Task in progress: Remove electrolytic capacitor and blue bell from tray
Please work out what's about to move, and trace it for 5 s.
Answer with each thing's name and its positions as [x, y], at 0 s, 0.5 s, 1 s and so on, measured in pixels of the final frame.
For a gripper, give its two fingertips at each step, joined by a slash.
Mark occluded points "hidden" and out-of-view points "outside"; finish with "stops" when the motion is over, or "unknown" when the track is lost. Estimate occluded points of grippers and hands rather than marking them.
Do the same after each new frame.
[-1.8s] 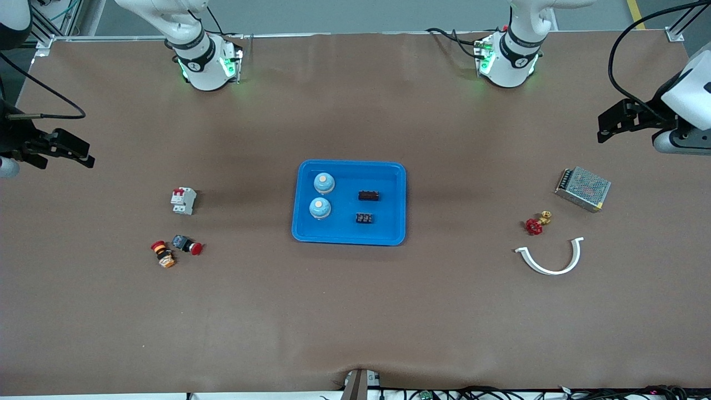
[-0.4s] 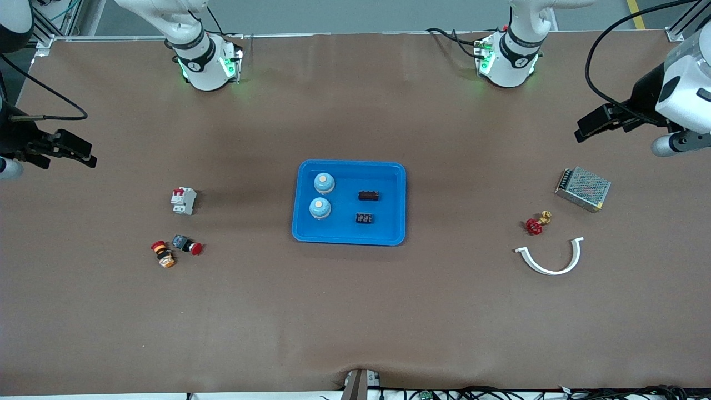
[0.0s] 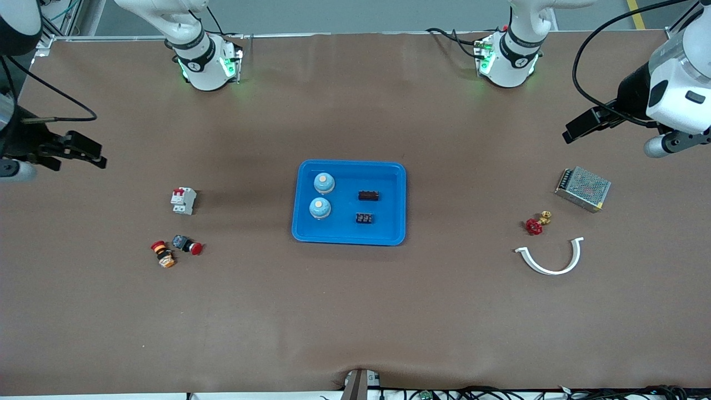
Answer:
robot's left gripper: [567, 139]/[606, 125] [544, 150]/[576, 127] [508, 177]/[529, 147] [472, 195]/[486, 162] [441, 206]/[450, 173] [418, 214]/[423, 182] [406, 216]/[408, 184] [386, 217]/[386, 186] [375, 220]/[376, 190] [373, 229]/[375, 200] [363, 228]/[366, 200]
robot's right gripper: [61, 167]/[103, 165] [146, 163]/[186, 163] [237, 178]/[273, 180] [278, 200]/[311, 201] [286, 205]/[318, 206] [294, 208]/[324, 209] [303, 209]/[332, 208] stops

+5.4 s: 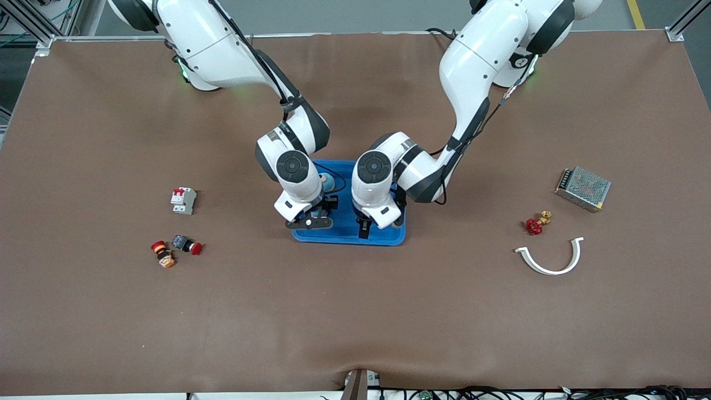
blue bell: [320, 208] [297, 211] [244, 218] [185, 224] [131, 230] [133, 228] [134, 226] [136, 225] [137, 224] [137, 224] hidden
robot's left gripper: [364, 232]/[367, 204] [365, 234]/[368, 207] [362, 233]/[365, 206] [361, 232]/[365, 207] [362, 225]/[364, 216] [364, 225]/[366, 215] [366, 218]/[372, 209] [392, 197]/[402, 191] [442, 180]/[454, 177] [463, 172]/[475, 172] [468, 170]/[480, 171]
robot's right gripper: [308, 211]/[328, 210] [300, 211]/[320, 210] [228, 220]/[251, 214] [136, 237]/[156, 225] [122, 235]/[139, 222] [130, 234]/[147, 221] [125, 233]/[141, 219] [129, 233]/[146, 220] [123, 233]/[146, 215] [111, 222]/[140, 206] [189, 199]/[222, 195]

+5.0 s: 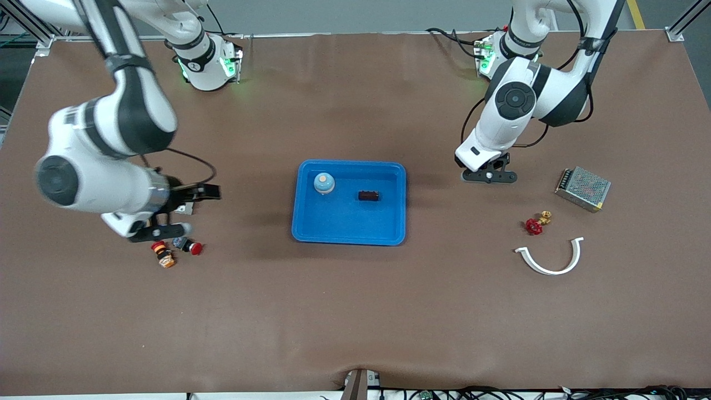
blue bell: [323, 182] [323, 182] [323, 182] [323, 182] [323, 182] [323, 182] [323, 182] [323, 182] [323, 182] [314, 180] [263, 175]
robot's left gripper: [469, 170]/[480, 171] [470, 173]/[481, 174] [470, 173]/[480, 174] [476, 176]/[487, 177] [476, 178]/[486, 179] [473, 181]/[483, 182] [472, 183]/[482, 184] [464, 185]/[490, 186] [454, 191]/[481, 185] [441, 199]/[463, 183] [420, 210]/[435, 188]
robot's right gripper: [186, 200]/[219, 195] [266, 183]/[299, 185] [300, 173]/[329, 176] [306, 172]/[334, 175] [304, 179]/[332, 183] [305, 182]/[332, 185] [310, 182]/[337, 185] [310, 183]/[336, 186] [315, 185]/[333, 187] [309, 178]/[329, 180] [251, 173]/[274, 173]

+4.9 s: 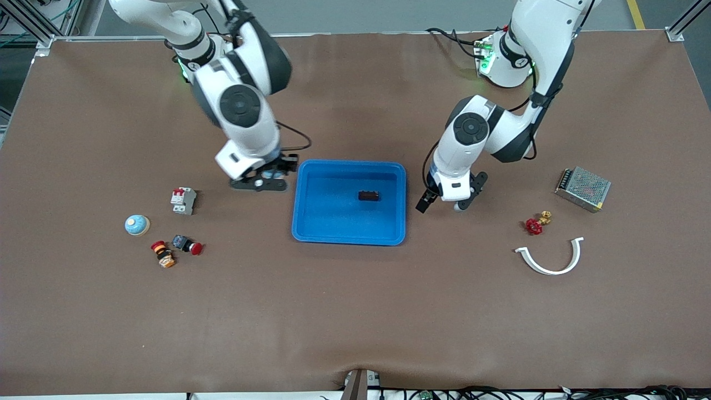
blue bell: [271, 173] [222, 186] [202, 197] [208, 209] [217, 213] stops
robot's left gripper: [423, 209]/[439, 188] [407, 211]/[417, 186] [383, 214]/[390, 188] [372, 218]/[377, 192] [367, 218]/[371, 192] [367, 215]/[370, 189] [368, 213]/[371, 186] [368, 210]/[371, 184] [368, 210]/[371, 184] [364, 208]/[367, 186] [366, 206]/[368, 190]
robot's right gripper: [263, 170]/[287, 171] [212, 184]/[234, 183] [193, 198]/[215, 196] [200, 212]/[220, 210] [207, 216]/[226, 214] [205, 216]/[228, 213] [198, 212]/[227, 209] [137, 196]/[172, 191] [60, 187]/[102, 185] [50, 189]/[92, 188] [49, 180]/[92, 180]

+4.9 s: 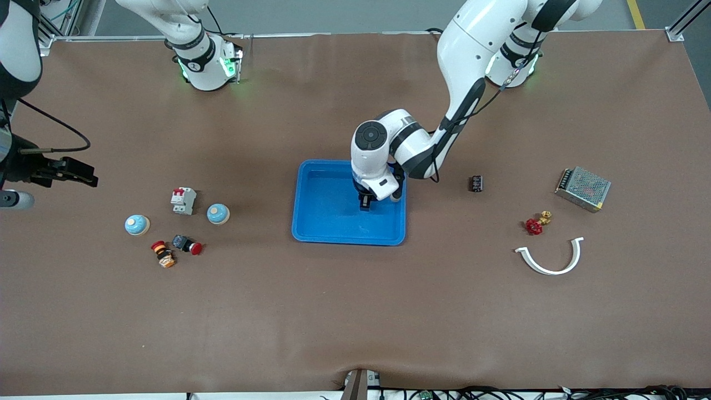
robot's left gripper: [365, 207]/[368, 188] [369, 203]/[371, 194] [373, 205]/[376, 196] [390, 204]/[397, 196] [416, 198]/[426, 193] [433, 196]/[443, 193] [460, 202]/[470, 201] [468, 208]/[478, 209] [471, 209]/[481, 211] stops
robot's right gripper: [52, 183]/[95, 183] [40, 166]/[84, 165] [42, 149]/[87, 149] [33, 156]/[78, 157] [36, 159]/[80, 160] stops

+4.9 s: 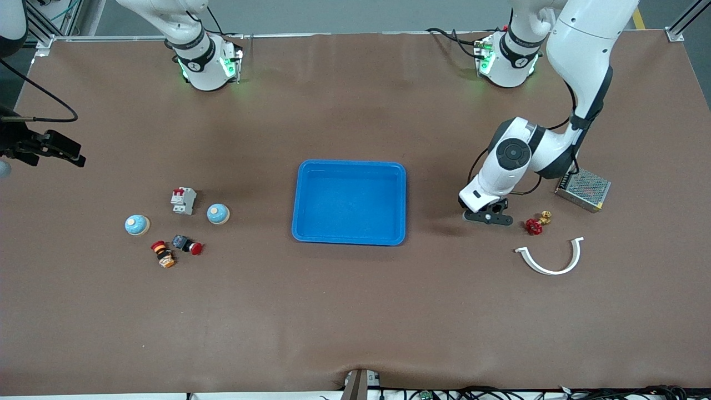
robot's left gripper: [471, 211]/[482, 213] [463, 209]/[492, 213] [463, 215]/[493, 218] [474, 223]/[505, 225] [514, 226]/[548, 229] [534, 226]/[571, 227] [565, 210]/[606, 209] [598, 179]/[643, 176] [622, 152]/[672, 153] [614, 147]/[664, 149] [608, 145]/[659, 150]

